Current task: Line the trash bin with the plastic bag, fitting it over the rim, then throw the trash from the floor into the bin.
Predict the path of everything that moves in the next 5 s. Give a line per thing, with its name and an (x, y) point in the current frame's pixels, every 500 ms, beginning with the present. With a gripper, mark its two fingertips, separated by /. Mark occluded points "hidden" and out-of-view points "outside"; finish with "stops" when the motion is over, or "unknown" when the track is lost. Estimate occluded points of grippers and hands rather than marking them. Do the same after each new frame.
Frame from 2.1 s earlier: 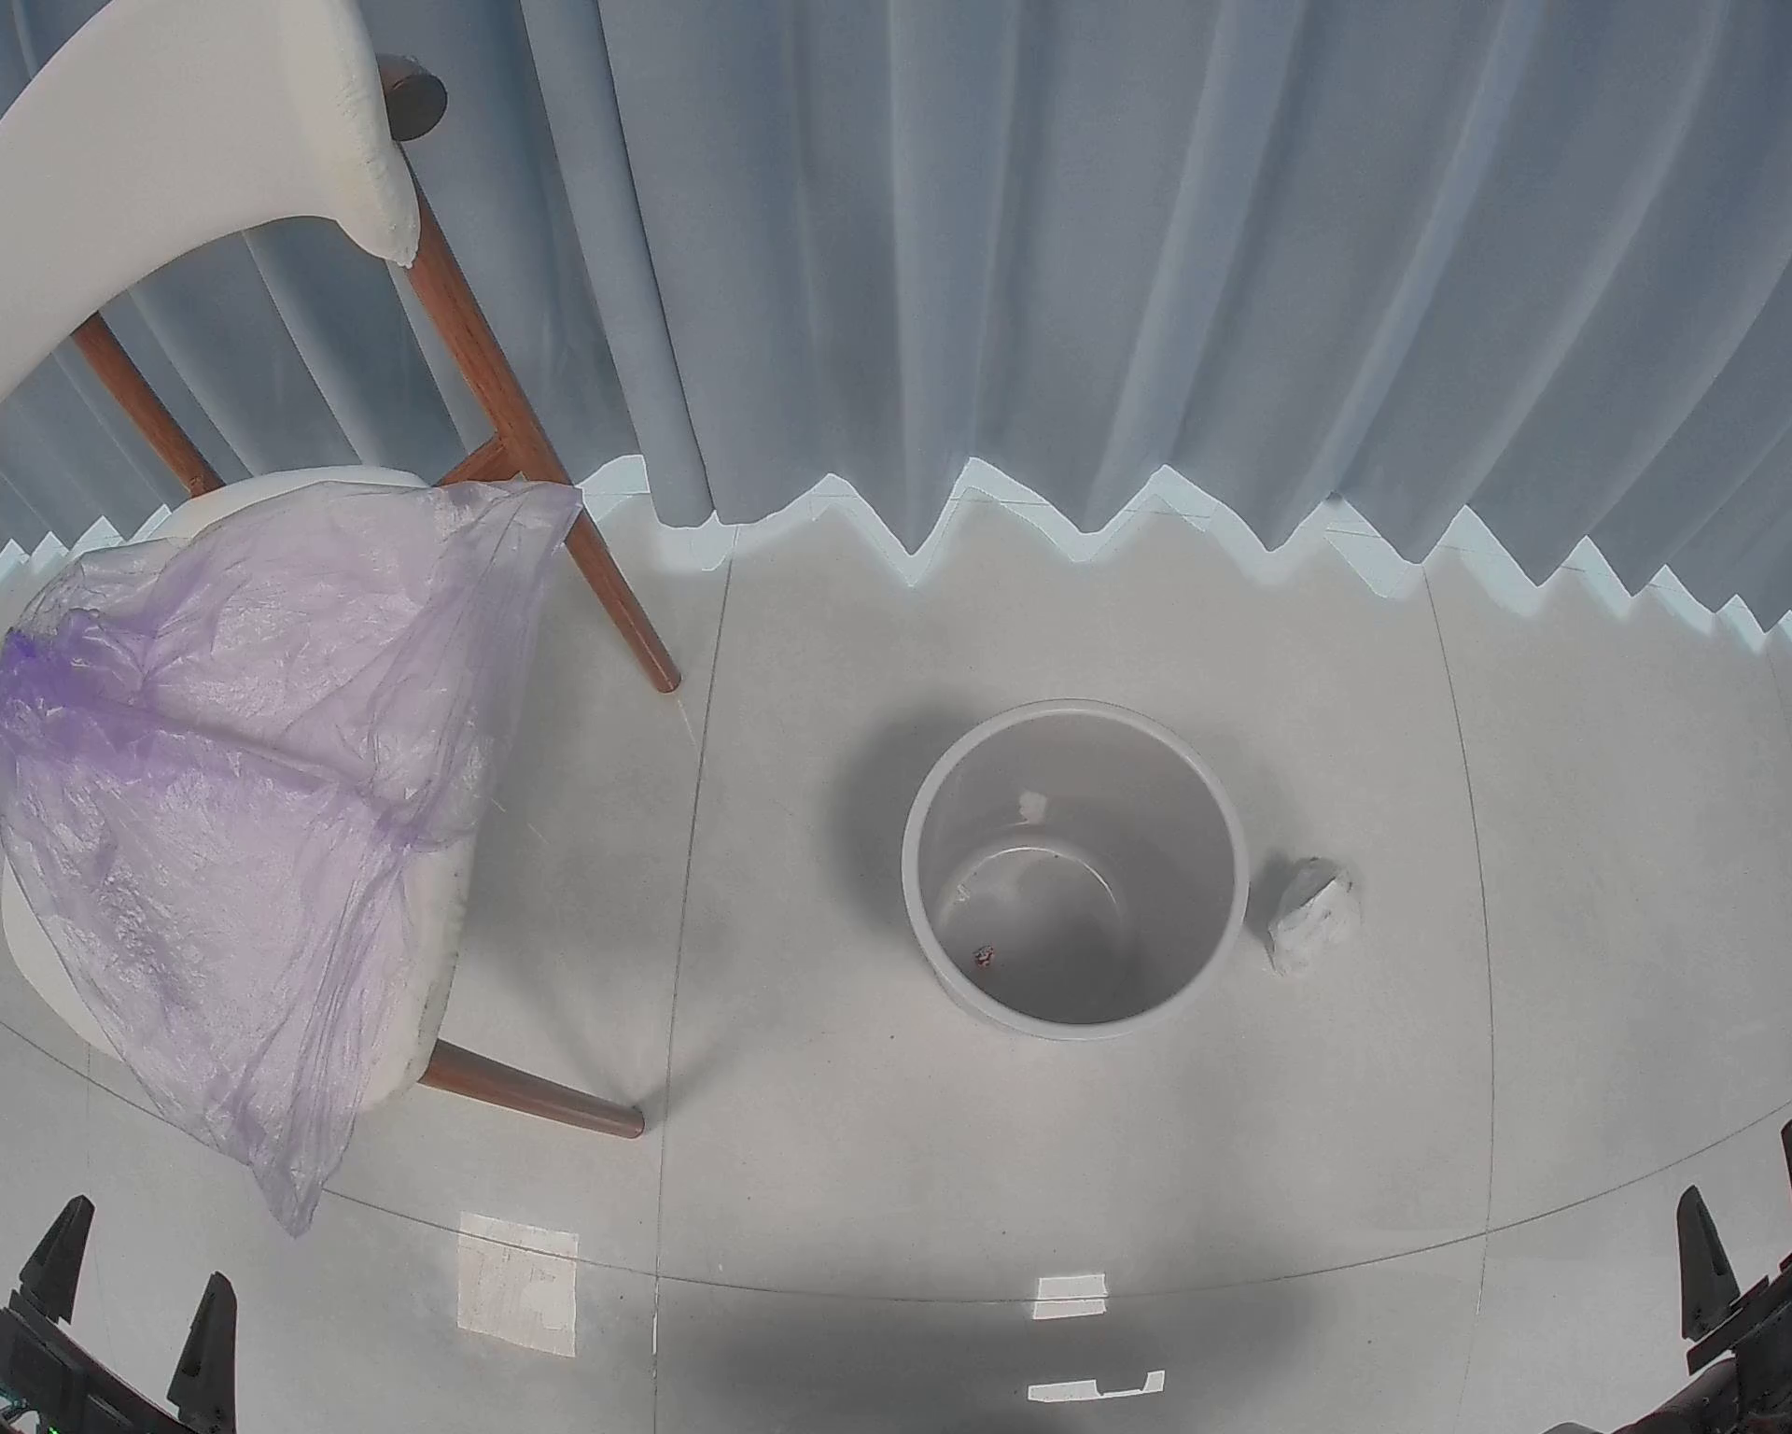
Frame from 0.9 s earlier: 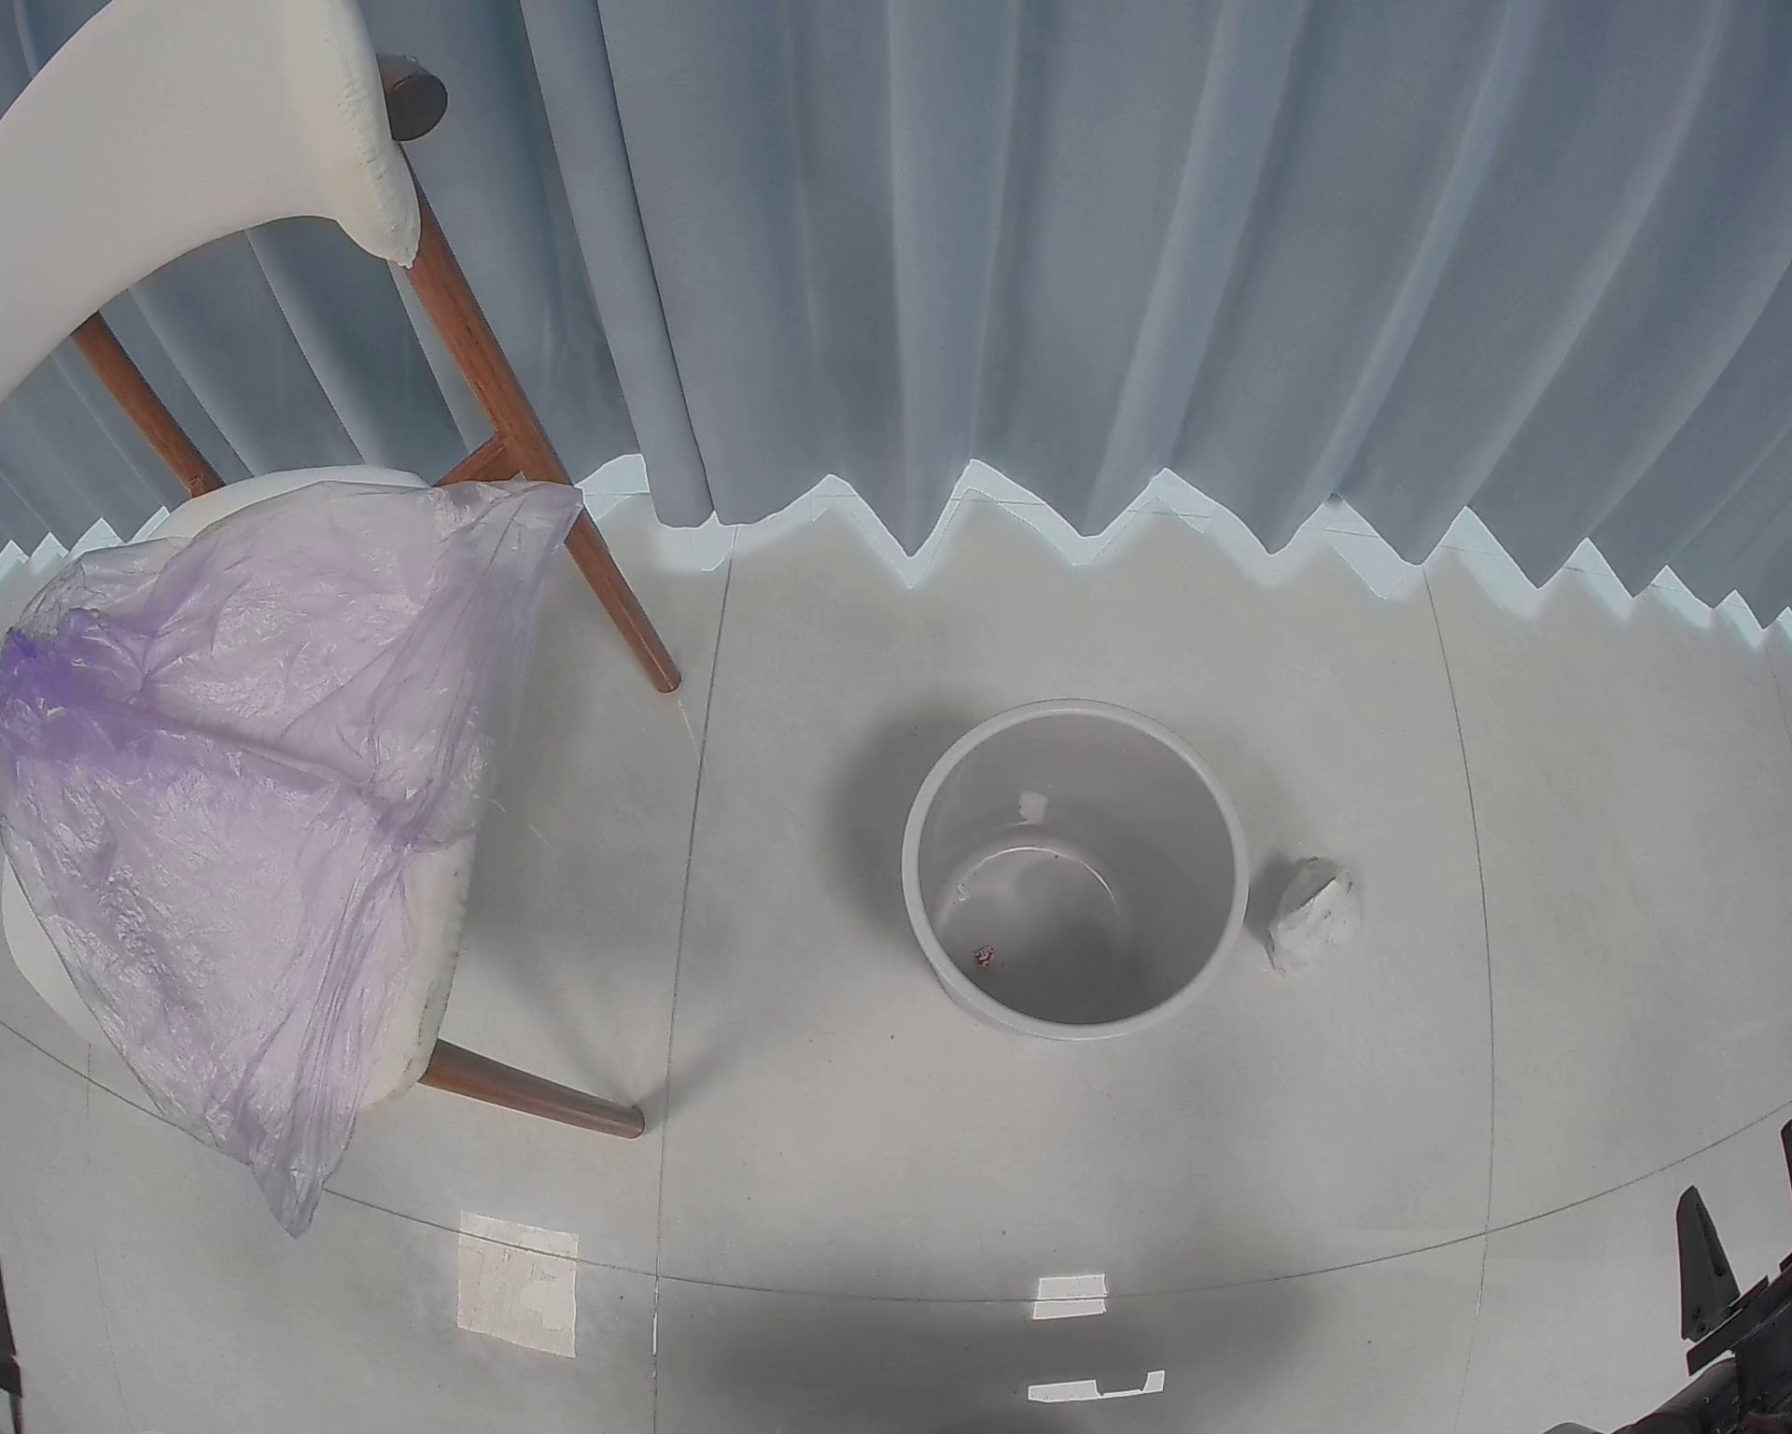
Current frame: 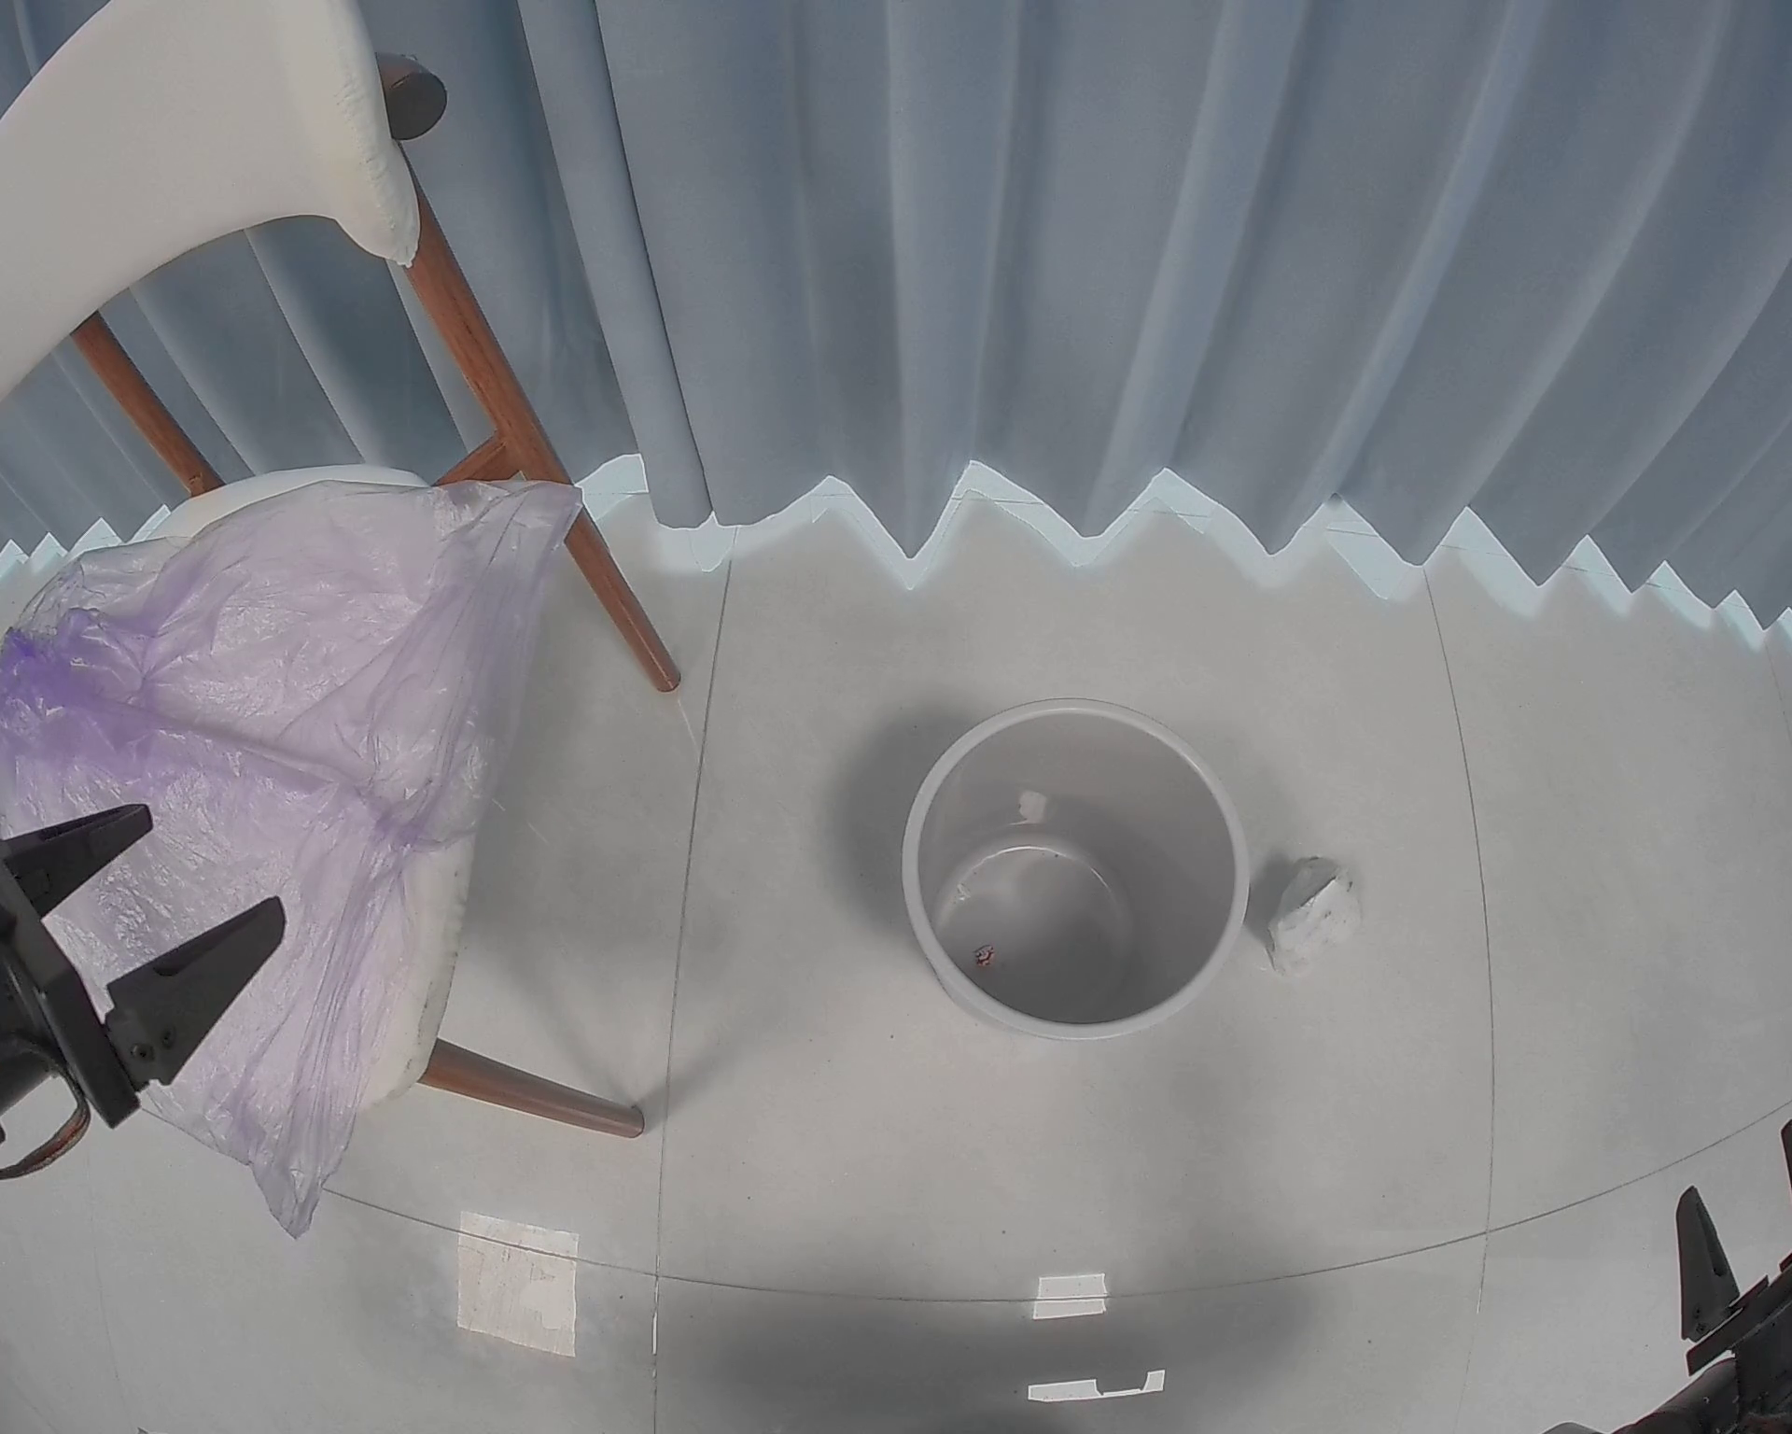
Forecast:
purple plastic bag: (269, 793) (269, 793) (269, 793) (269, 793) (268, 792) (263, 788) (281, 767) (408, 687) (648, 599) (954, 608) (1113, 665)
robot's left gripper: (148, 815)/(272, 911) (210, 724)/(344, 841) (297, 719)/(447, 840) (345, 667)/(494, 789) (343, 694)/(487, 812) (354, 739)/(413, 791) (383, 728)/(391, 734) (519, 518)/(528, 521) (831, 296)/(843, 297) (1078, 267)/(1092, 269) (1033, 361)/(1046, 363)

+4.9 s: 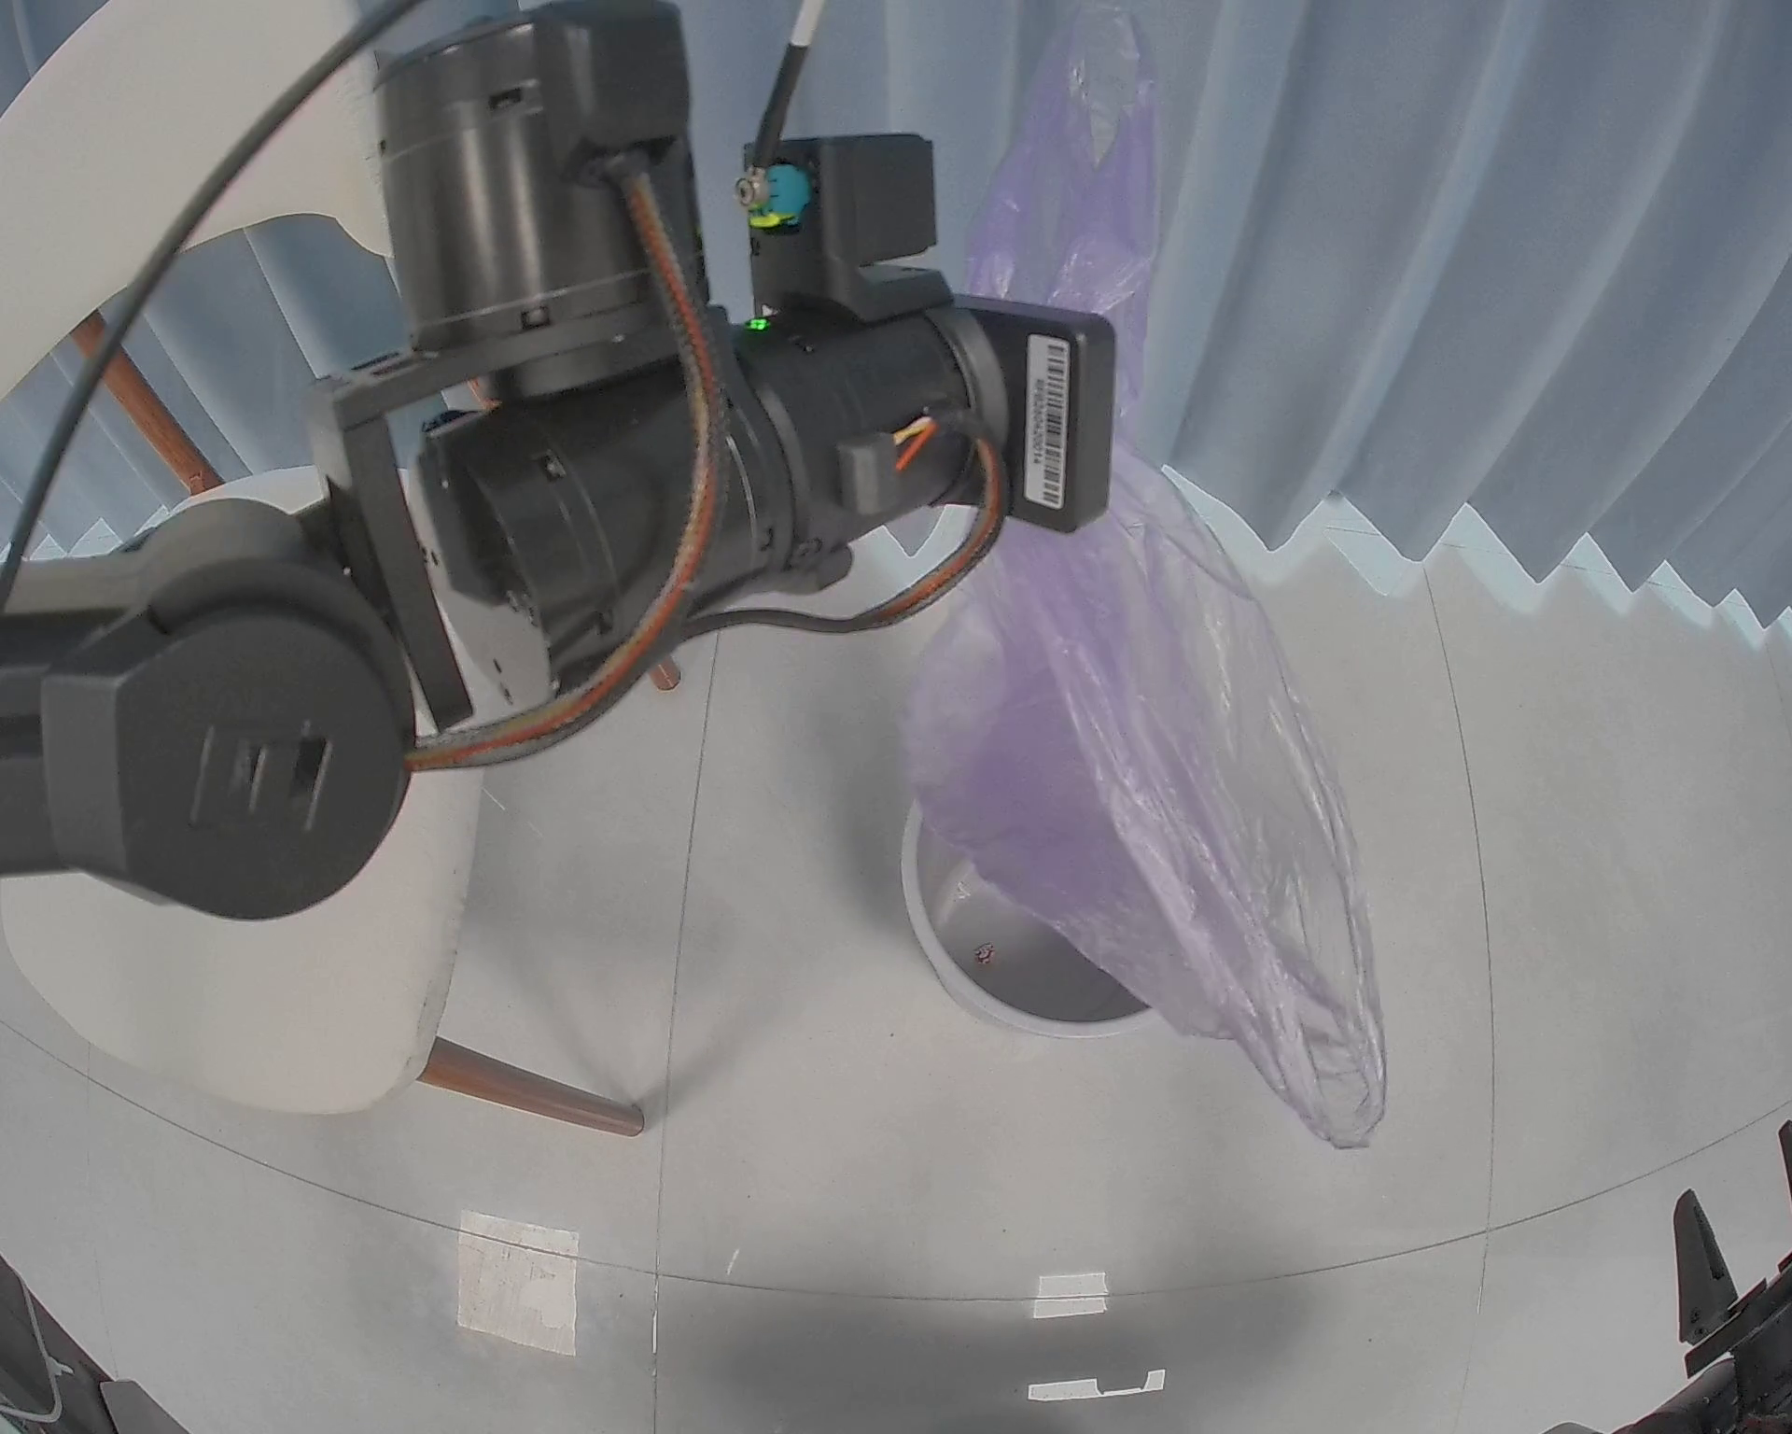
purple plastic bag: (1131, 686) (1039, 582) (1036, 748) (1014, 812) (1053, 820) (1093, 829) (1077, 825) (1034, 819) (997, 815) (994, 801) (1070, 910)
robot's left gripper: (1070, 333)/(1083, 335) (902, 444)/(912, 445) (1017, 638)/(1028, 641) (990, 710)/(1001, 714) (989, 654)/(999, 658) (1058, 560)/(1068, 561) (1099, 690)/(1109, 691) (984, 795)/(994, 797) (960, 737)/(970, 739) (974, 709)/(984, 711) (1080, 897)/(1089, 901)

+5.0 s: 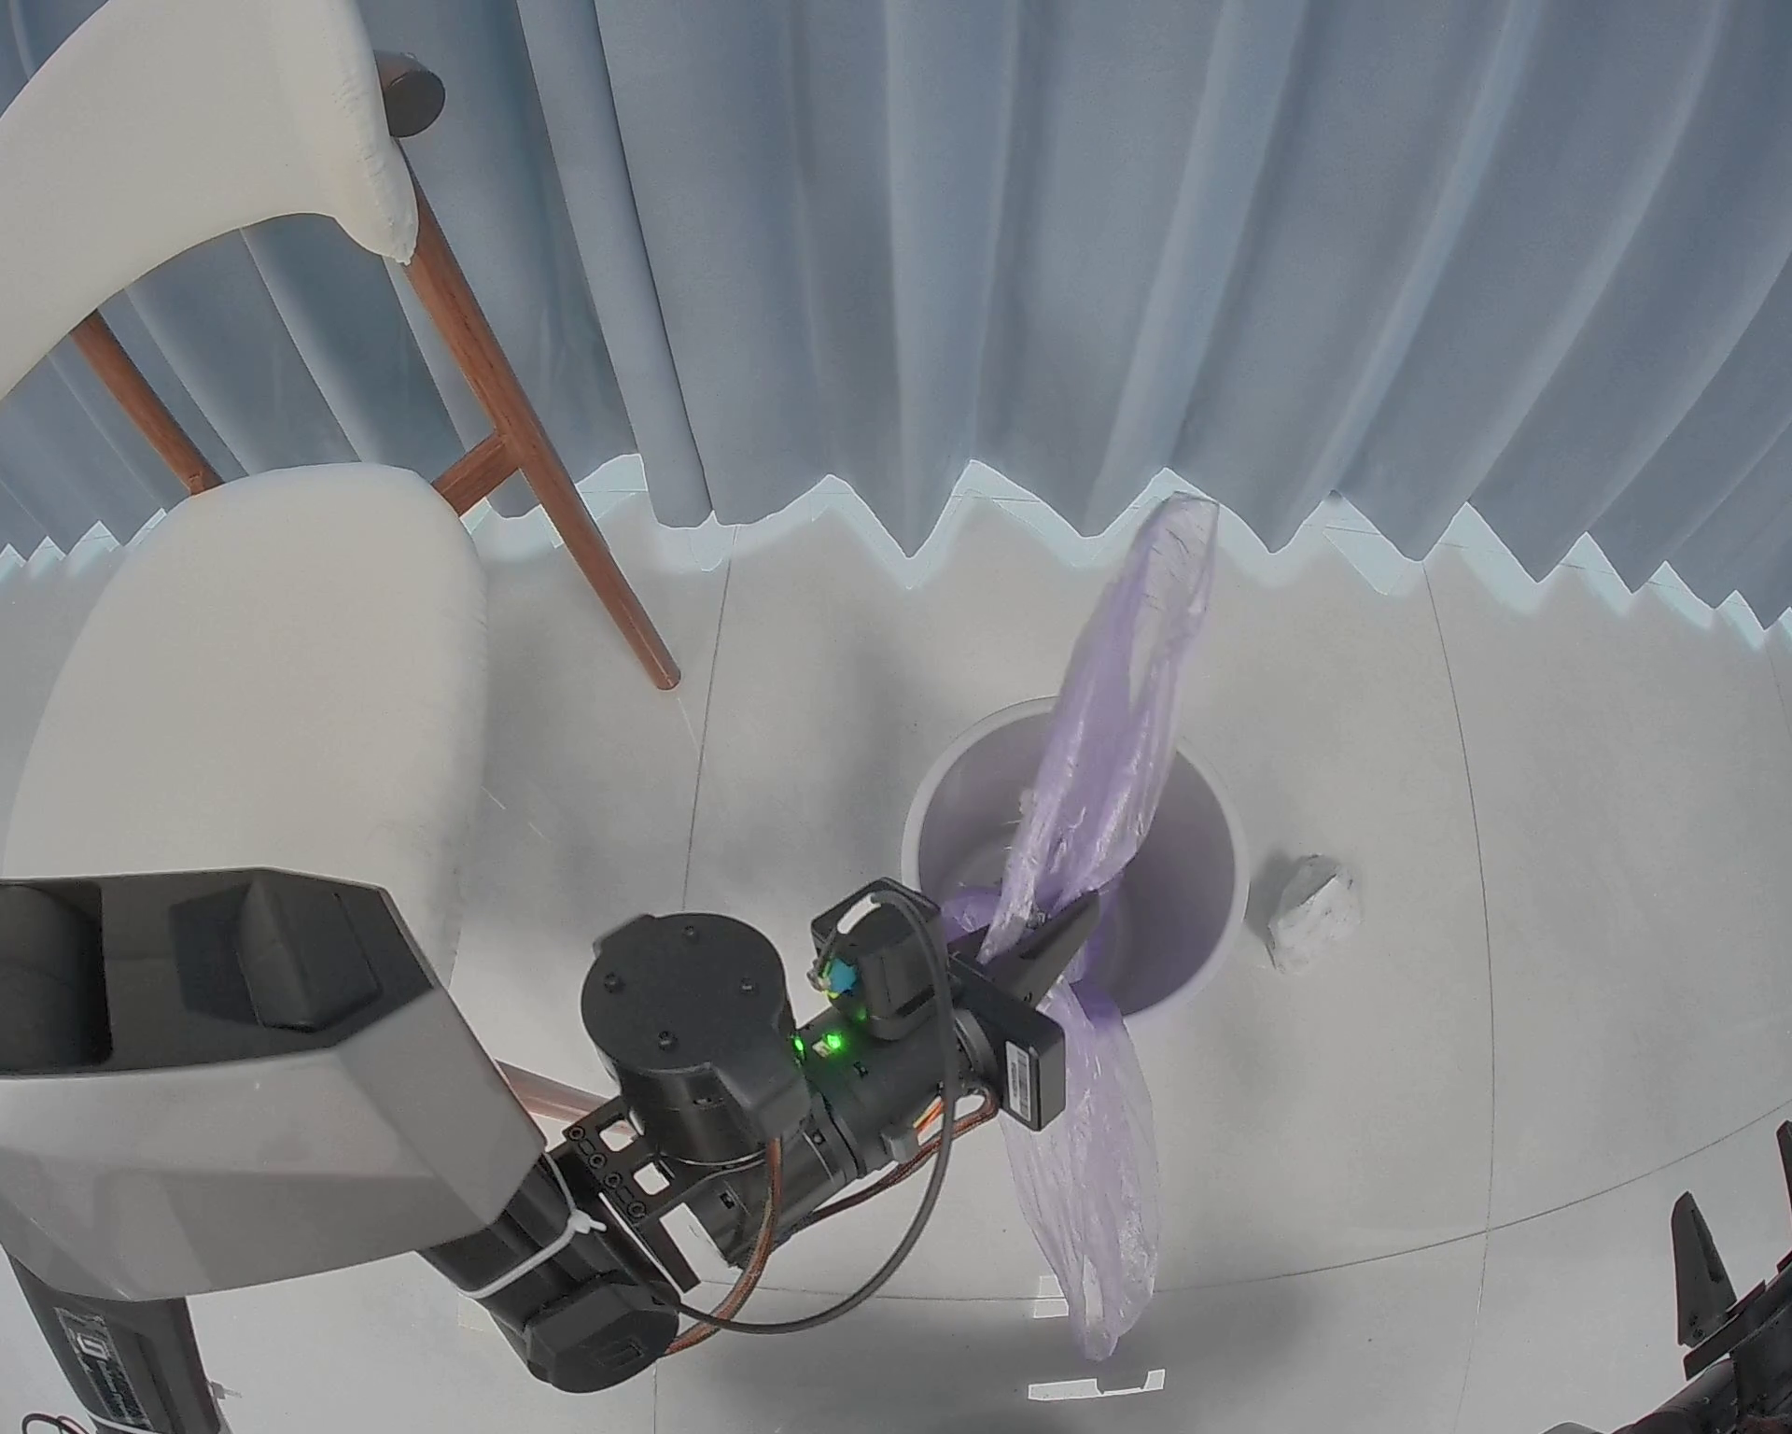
purple plastic bag: (1070, 910) (1084, 912) (1095, 914) (1095, 918) (1101, 923) (1103, 921) (1105, 914) (1110, 900) (1116, 878) (1125, 863) (1128, 857)
robot's left gripper: (1080, 897)/(1089, 901) (1118, 963)/(1126, 969) (1112, 940)/(1121, 946) (1113, 943)/(1122, 949) (1131, 965)/(1140, 971) (1132, 961)/(1141, 967) (1124, 952)/(1133, 958) (1129, 954)/(1138, 960) (1120, 932)/(1129, 937) (1108, 876)/(1117, 881) (1065, 818)/(1074, 821)
robot's right gripper: (1685, 1201)/(1781, 1137) (1671, 1219)/(1770, 1138) (1779, 1076)/outside (1607, 970)/(1637, 910) (1416, 916)/(1470, 895) (1171, 899)/(1302, 892) (1147, 849)/(1285, 861) (1139, 777)/(1277, 807) (1205, 796)/(1213, 799) (1234, 732)/(1242, 735) (1217, 693)/(1224, 696)

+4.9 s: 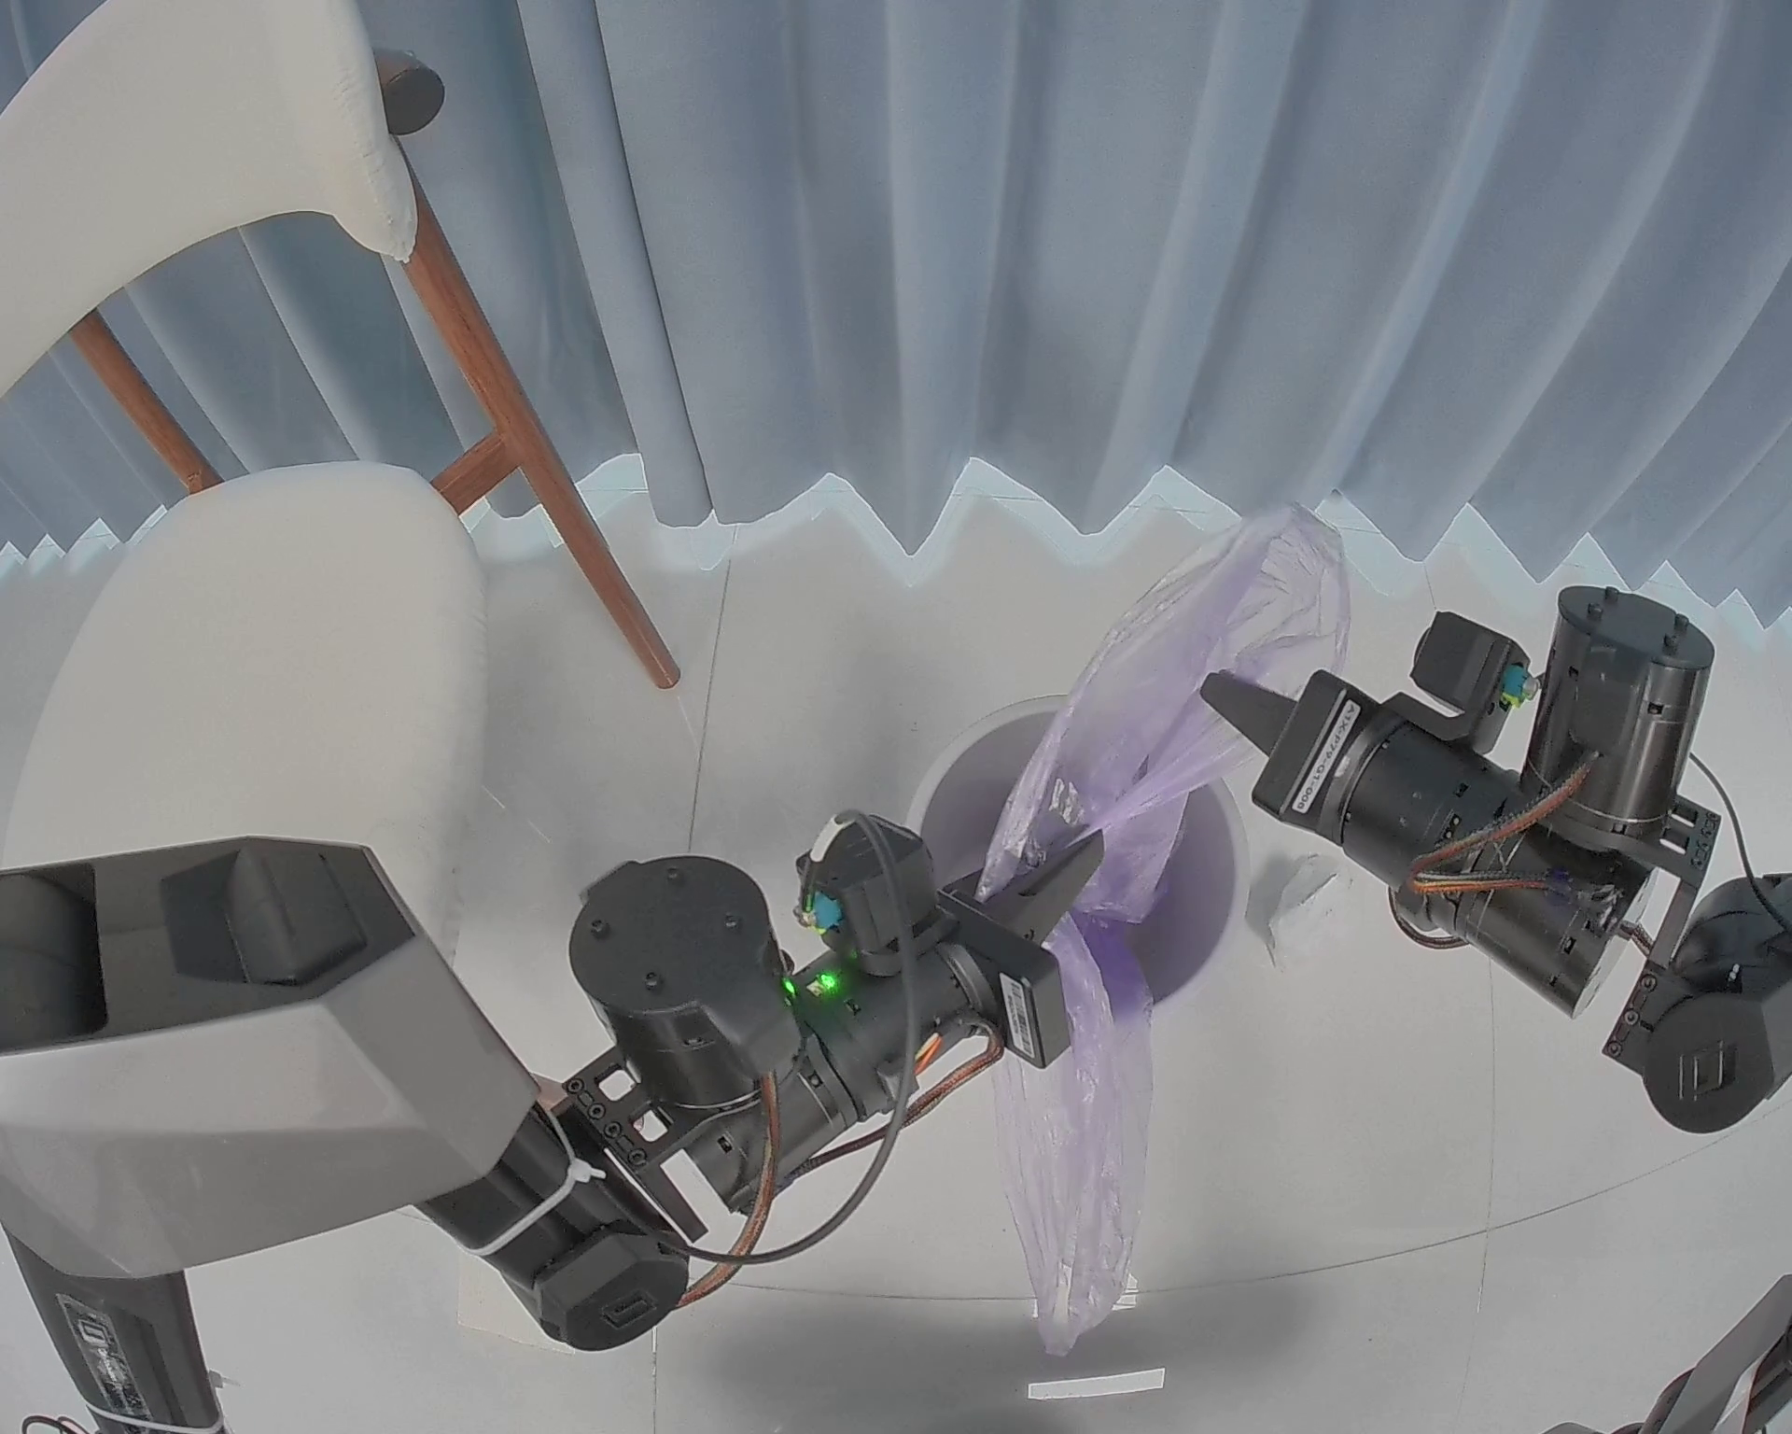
purple plastic bag: (1128, 852) (1125, 879) (1121, 902) (1109, 904) (1100, 903) (1098, 904) (1095, 902) (1092, 905) (1078, 905) (1064, 852) (1067, 812)
robot's left gripper: (1079, 835)/(1088, 839) (1047, 792)/(1056, 794) (1035, 795)/(1042, 797) (1016, 784)/(1057, 787) (974, 853)/(1123, 889) (864, 901)/(1013, 960) (919, 973)/(1056, 1023) (922, 1008)/(1055, 1059) (986, 1049)/(999, 1054) (971, 978)/(978, 980) (918, 907)/(925, 908)
robot's right gripper: (1220, 690)/(1228, 694) (1213, 700)/(1221, 704) (1238, 680)/(1244, 683) (1218, 707)/(1224, 710) (1241, 668)/(1248, 670) (1244, 670)/(1251, 673) (1237, 674)/(1243, 677) (1233, 676)/(1240, 679) (1232, 678)/(1238, 681) (1272, 640)/(1278, 642) (1339, 604)/(1345, 607)

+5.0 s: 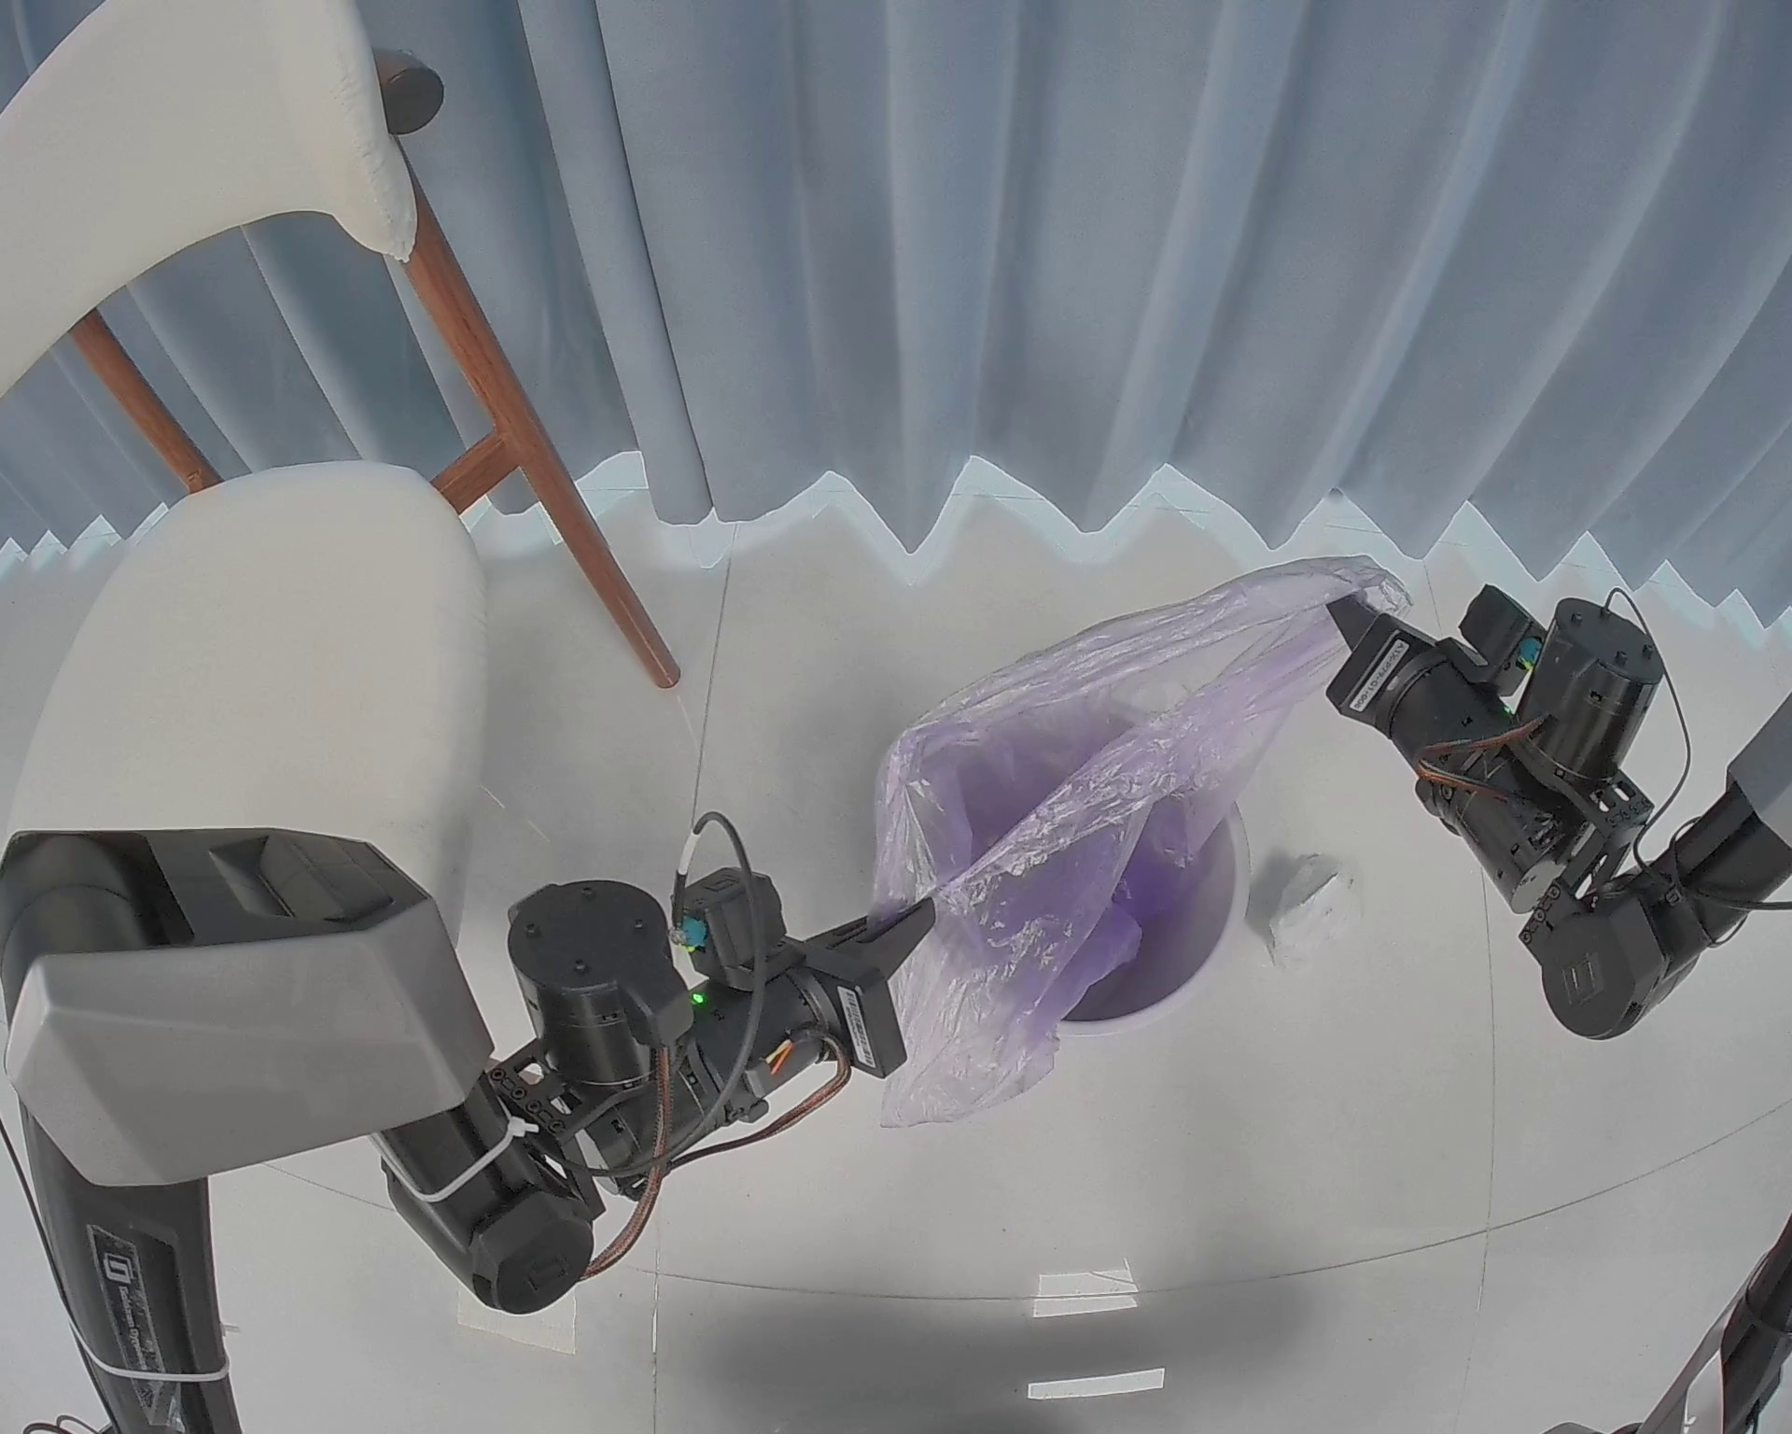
purple plastic bag: (1067, 812) (1069, 798) (1063, 786) (1075, 773) (1074, 808) (1086, 829) (1102, 858) (1111, 870) (1113, 869) (1102, 828) (1082, 777)
robot's left gripper: (918, 907)/(925, 908) (888, 867)/(894, 868) (847, 817)/(854, 818) (934, 859)/(941, 860) (951, 887)/(958, 889) (953, 889)/(960, 891) (985, 935)/(993, 938) (1012, 964)/(1019, 967) (1000, 956)/(1007, 958) (932, 900)/(939, 902) (878, 871)/(885, 872)
robot's right gripper: (1339, 604)/(1345, 607) (1360, 596)/(1366, 599) (1359, 605)/(1365, 608) (1301, 647)/(1308, 649) (1192, 698)/(1289, 729) (1103, 797)/(1218, 825) (1061, 858)/(1182, 880) (1038, 899)/(1161, 913) (1104, 879)/(1111, 880) (1185, 778)/(1192, 780) (1253, 749)/(1259, 751)

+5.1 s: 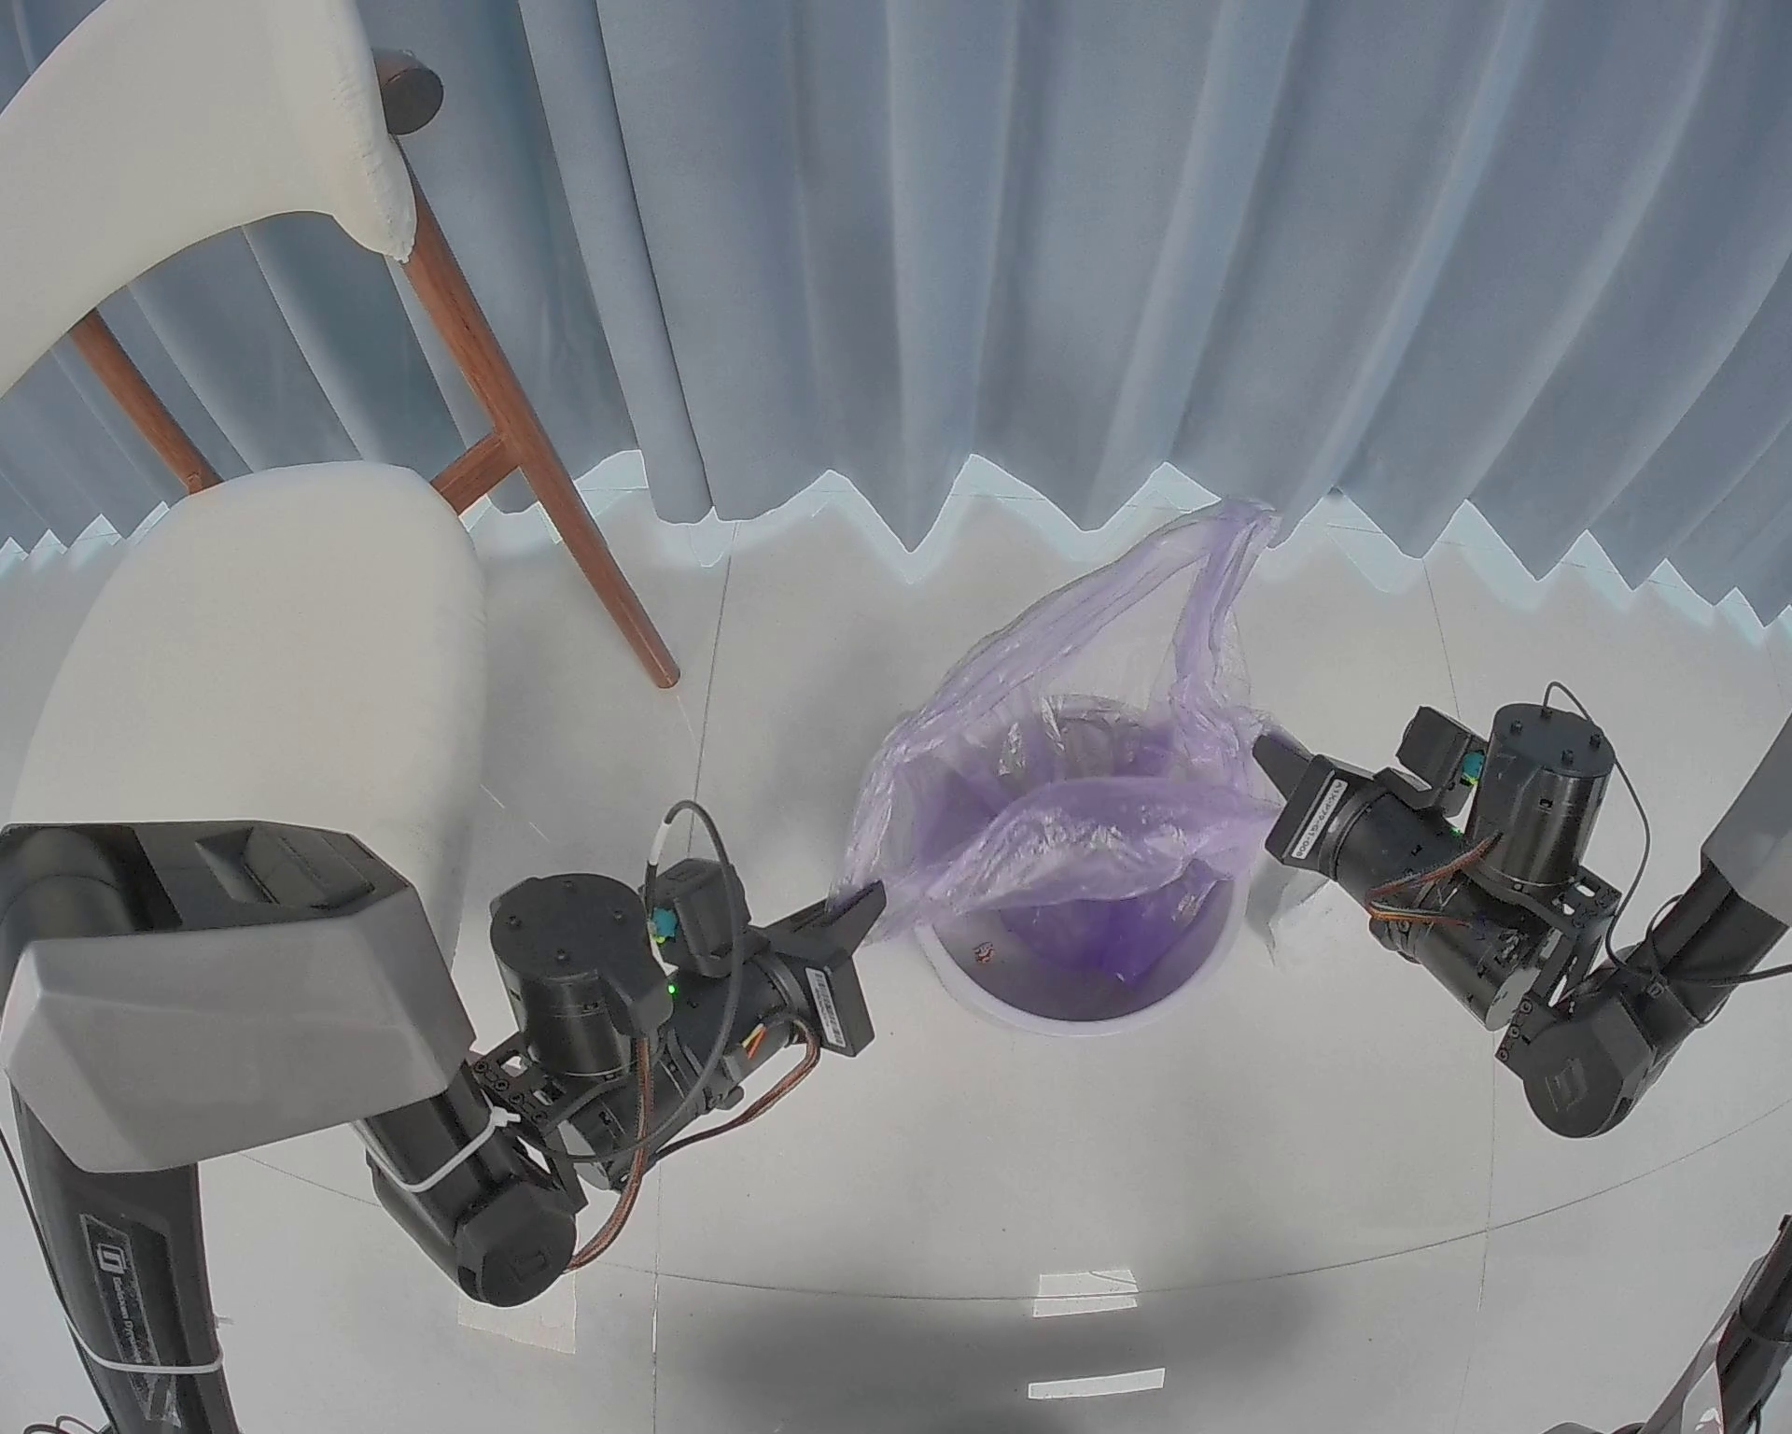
purple plastic bag: (1078, 767) (1067, 860) (1057, 894) (1069, 882) (1085, 869) (1078, 874) (1084, 877) (1072, 885) (1094, 873) (1116, 861) (1131, 863)
robot's left gripper: (870, 891)/(877, 892) (847, 1036)/(853, 1038) (827, 1097)/(833, 1099) (841, 1070)/(848, 1071) (882, 1088)/(888, 1089) (900, 1091)/(907, 1093) (924, 1113)/(930, 1115) (925, 1125)/(931, 1127) (954, 1071)/(961, 1073) (984, 1081)/(991, 1083) (988, 1114)/(995, 1117)
robot's right gripper: (1262, 752)/(1269, 754) (1232, 889)/(1239, 890) (1225, 976)/(1232, 975) (1274, 934)/(1281, 934) (1290, 904)/(1327, 904) (1241, 875)/(1346, 867) (1206, 842)/(1313, 828) (1229, 842)/(1235, 841) (1289, 754)/(1295, 754) (1329, 729)/(1335, 731) (1304, 758)/(1309, 760)

